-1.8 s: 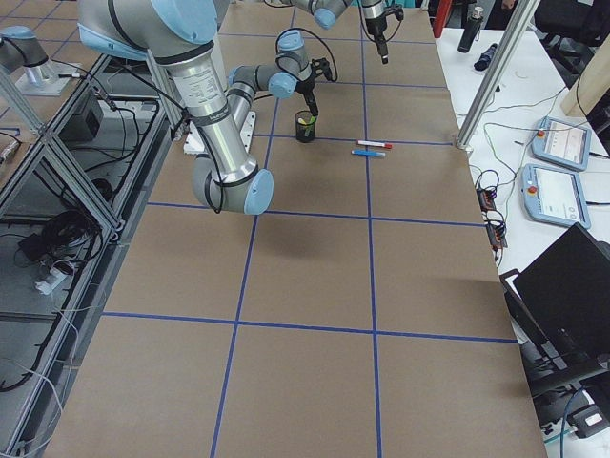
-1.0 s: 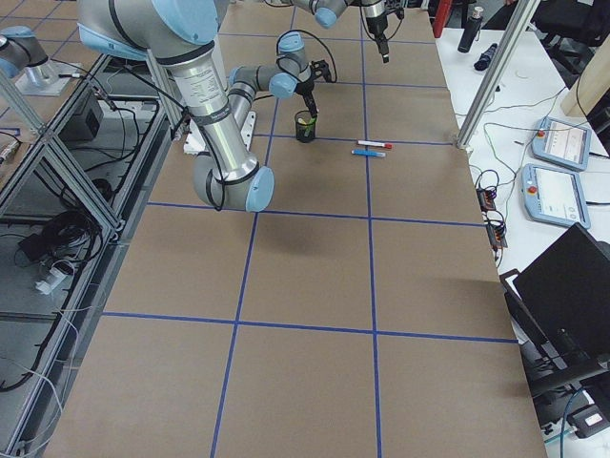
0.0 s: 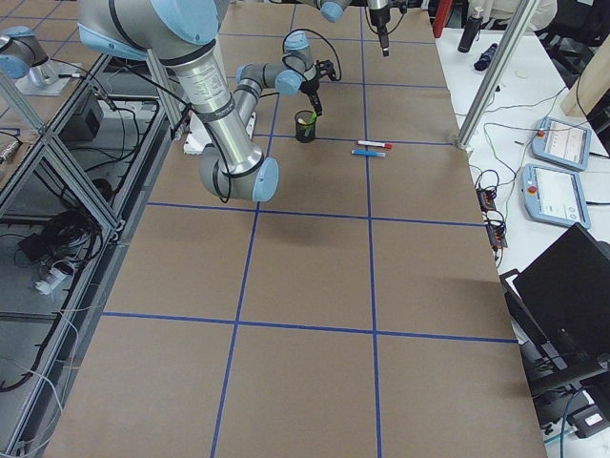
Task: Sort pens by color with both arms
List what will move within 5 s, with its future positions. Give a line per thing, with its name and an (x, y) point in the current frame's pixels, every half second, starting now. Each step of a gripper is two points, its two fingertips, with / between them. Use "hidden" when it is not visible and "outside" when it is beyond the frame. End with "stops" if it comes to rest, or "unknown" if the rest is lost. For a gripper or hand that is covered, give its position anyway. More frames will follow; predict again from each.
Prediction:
green highlighter pen: (310, 124) (310, 125) (310, 124) (314, 115) (317, 107) (328, 101) (351, 101) (374, 101) (386, 113) (390, 118) (391, 122)
robot's right gripper: (315, 105)/(319, 116) (314, 109)/(318, 117) (315, 110)/(318, 116) (316, 111)/(318, 115) (318, 101)/(320, 104) (331, 83)/(332, 86) (355, 72)/(355, 75) (378, 86)/(378, 89) (387, 100)/(387, 103) (390, 106)/(390, 109) (391, 109)/(391, 111)

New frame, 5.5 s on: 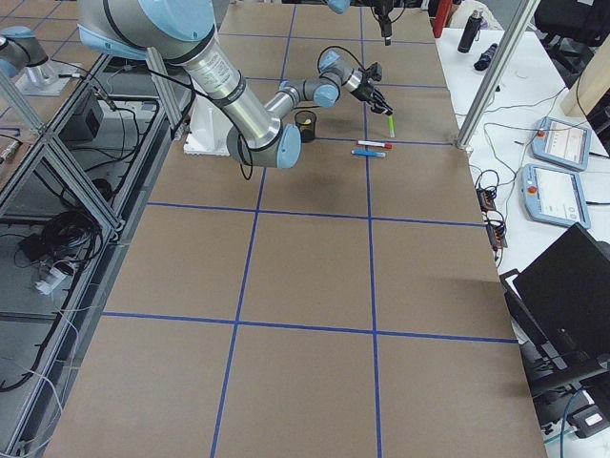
green highlighter pen: (391, 125) (386, 126) (380, 123) (378, 122) (389, 127) (394, 130) (391, 129) (386, 129) (380, 129) (374, 130) (373, 130)
robot's right gripper: (391, 112)/(391, 115) (386, 113)/(387, 115) (378, 111)/(378, 113) (378, 107)/(379, 109) (394, 114)/(394, 117) (395, 117)/(395, 119) (390, 117)/(391, 119) (382, 116)/(382, 118) (372, 117)/(372, 119) (371, 113)/(373, 121) (382, 97)/(387, 110)

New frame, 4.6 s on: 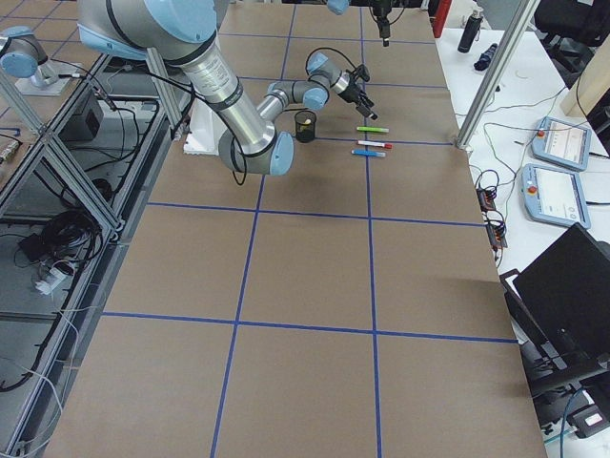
robot's left gripper: (382, 39)/(385, 47) (381, 39)/(386, 46) (353, 54)/(359, 62) (320, 73)/(324, 82) (312, 84)/(305, 94) (313, 100)/(302, 107) (316, 103)/(303, 110) (316, 106)/(302, 114) (316, 111)/(304, 119) (315, 116)/(305, 122) (311, 120)/(302, 126)
robot's right gripper: (373, 107)/(376, 118) (385, 95)/(390, 109) (389, 99)/(395, 117) (384, 113)/(388, 133) (382, 119)/(386, 139) (381, 123)/(385, 143) stops

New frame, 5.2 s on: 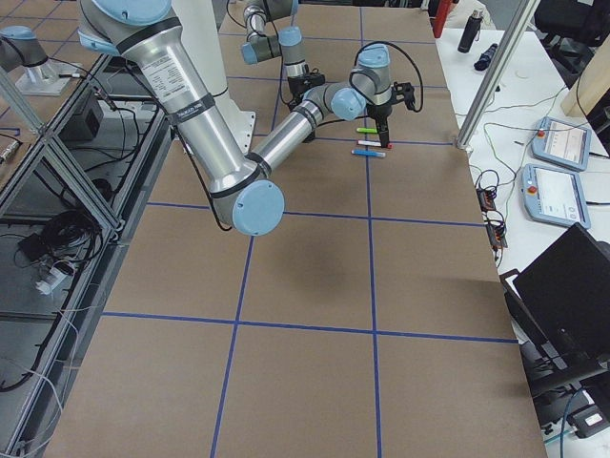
robot's left gripper: (311, 121)/(302, 126) (310, 123)/(303, 127) (307, 122)/(305, 123) (309, 112)/(307, 114) (324, 101)/(322, 102) (348, 87)/(346, 89) (369, 93)/(369, 95) (377, 98)/(377, 100) (381, 104)/(381, 106) (382, 107)/(383, 109) (383, 109)/(384, 111)

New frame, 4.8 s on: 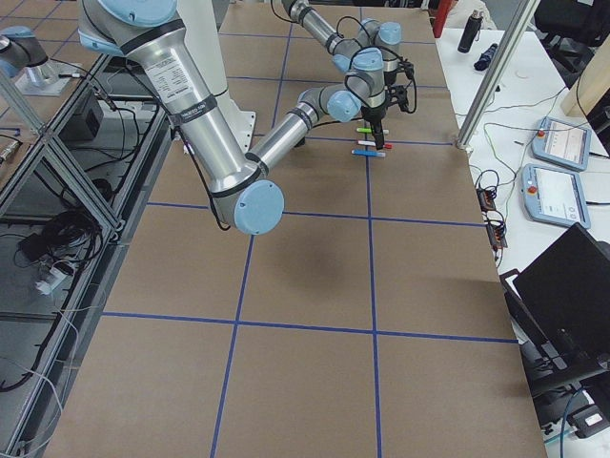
robot's left gripper: (383, 109)/(384, 111) (384, 109)/(385, 111) (386, 110)/(386, 113) (385, 114)/(386, 117) (384, 110)/(388, 119) (390, 94)/(395, 104) (384, 55)/(387, 64) (367, 15)/(367, 26) outside/(351, 2) outside outside
robot's right gripper: (374, 130)/(379, 149) (374, 131)/(379, 150) (375, 131)/(380, 150) (375, 132)/(380, 150) (375, 132)/(380, 150) (382, 133)/(387, 152) (393, 148)/(398, 169) (383, 201)/(391, 225) (358, 252)/(365, 280) (350, 273)/(354, 304) (347, 285)/(348, 318)

